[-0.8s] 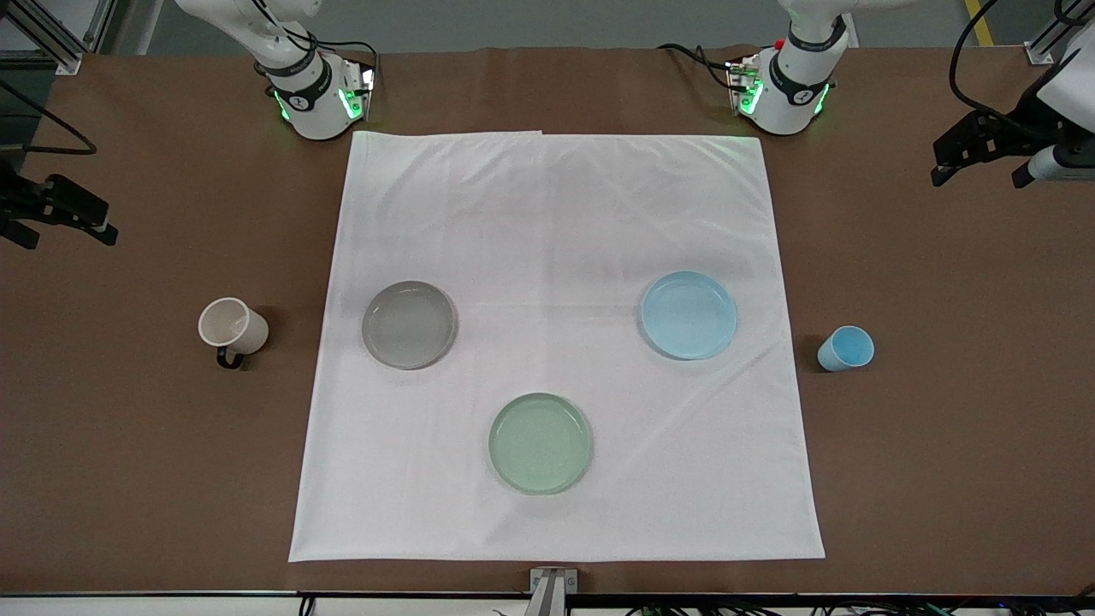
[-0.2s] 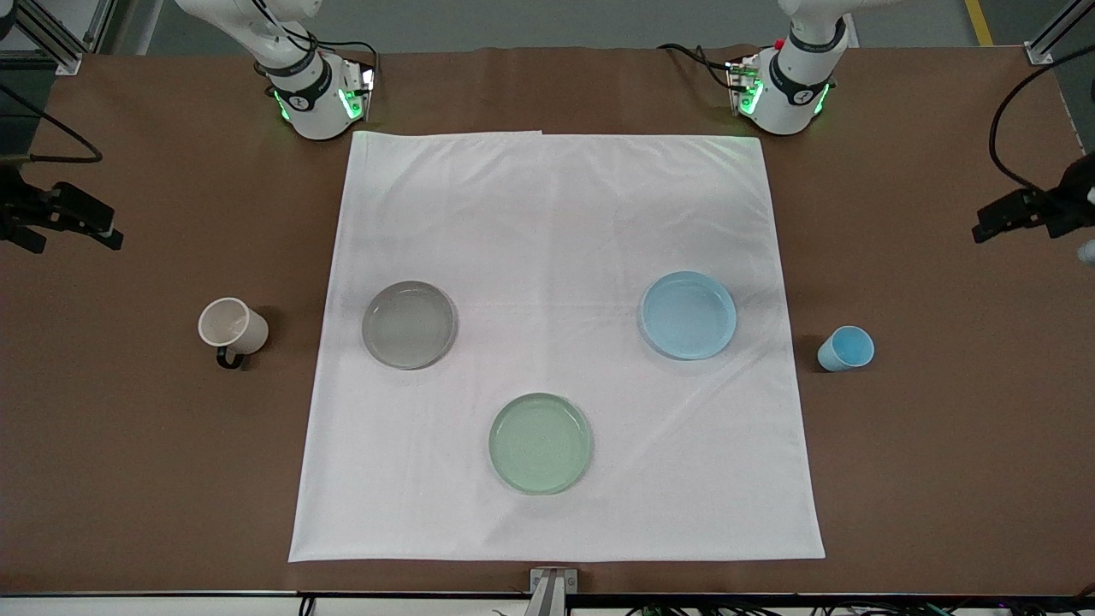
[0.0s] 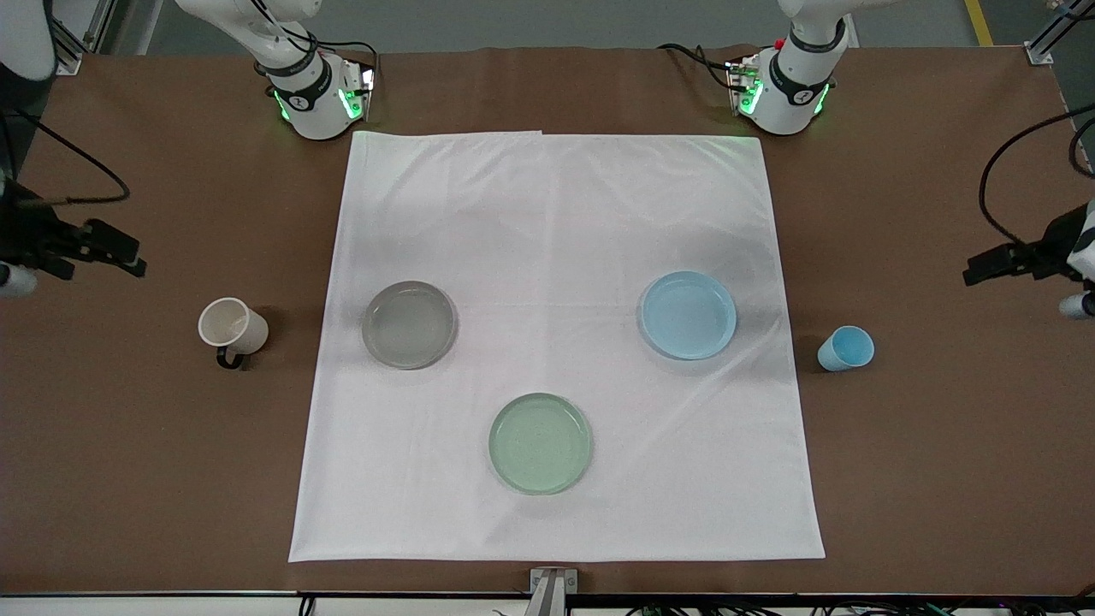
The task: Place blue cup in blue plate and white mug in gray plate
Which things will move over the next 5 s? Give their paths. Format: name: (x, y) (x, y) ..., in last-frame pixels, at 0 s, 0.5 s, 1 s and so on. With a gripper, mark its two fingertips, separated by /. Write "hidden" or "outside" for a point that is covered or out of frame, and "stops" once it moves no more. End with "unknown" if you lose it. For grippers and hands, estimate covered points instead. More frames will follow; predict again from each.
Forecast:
blue cup: (845, 349) (845, 349) (844, 348) (842, 344) (801, 335) (701, 304) (686, 300) (676, 298) stops
white mug with black handle: (233, 329) (233, 329) (233, 329) (233, 329) (233, 329) (233, 329) (262, 319) (292, 308) (387, 300) (401, 310) (404, 313)
robot's left gripper: (969, 277)/(1031, 272) (889, 328)/(938, 325) (861, 339)/(888, 338) (861, 342)/(865, 342) (821, 333)/(823, 333) (716, 303)/(718, 302) (688, 295)/(699, 292) (735, 325)/(781, 308) (891, 322)/(952, 304) (955, 228)/(1035, 220) (958, 193)/(1033, 185)
robot's right gripper: (73, 272)/(140, 269) (165, 340)/(216, 340) (198, 353)/(244, 353) (206, 354)/(248, 354) (212, 354)/(235, 353) (219, 354)/(231, 354) (223, 355)/(232, 355) (282, 337)/(292, 337) (383, 322)/(393, 323) (387, 336)/(396, 337) (394, 338)/(403, 338)

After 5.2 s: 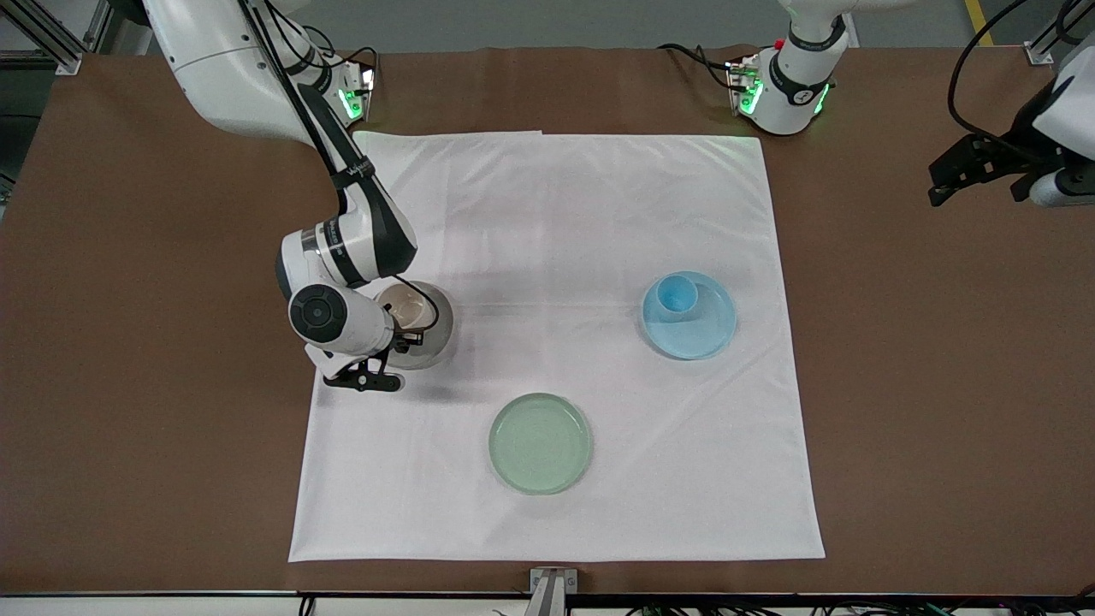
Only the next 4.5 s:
robot's left gripper: (935, 200)/(1010, 195) (926, 203)/(1000, 200) (920, 210)/(992, 206) (909, 226)/(980, 224) (914, 231)/(985, 228) (920, 233)/(991, 229) (919, 248)/(989, 245) stops
robot's right gripper: (393, 338)/(404, 339) (358, 313)/(404, 317) (244, 204)/(304, 211) (131, 123)/(194, 129) (87, 94)/(157, 103) (70, 97)/(142, 103) outside/(71, 111) (1, 194)/(82, 197) (14, 201)/(88, 202) (25, 211)/(98, 212)

